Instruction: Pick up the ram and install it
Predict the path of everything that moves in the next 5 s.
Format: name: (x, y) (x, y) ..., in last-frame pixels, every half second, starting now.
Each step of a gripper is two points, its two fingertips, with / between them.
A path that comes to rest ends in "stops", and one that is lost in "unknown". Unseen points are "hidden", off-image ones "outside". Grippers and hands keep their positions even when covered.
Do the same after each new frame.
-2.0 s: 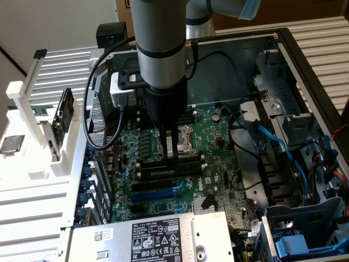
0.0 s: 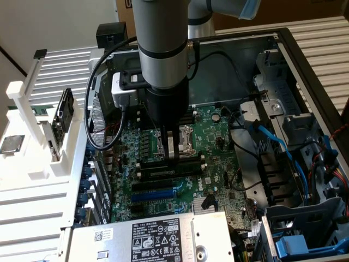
black robot gripper: (173, 166)/(173, 164) (173, 166)/(173, 164) (173, 166)/(173, 164) (173, 166)/(173, 163) (173, 166)/(173, 163) (173, 165)/(173, 163) (173, 163)/(173, 161) (172, 162)/(172, 159) (171, 162)/(171, 159) (168, 162)/(168, 159) (165, 162)/(165, 160)

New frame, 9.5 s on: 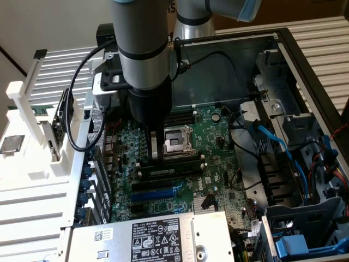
black robot gripper: (159, 166)/(159, 164) (162, 163)/(162, 161) (165, 159)/(165, 157) (169, 156)/(169, 154) (170, 156)/(170, 153) stops

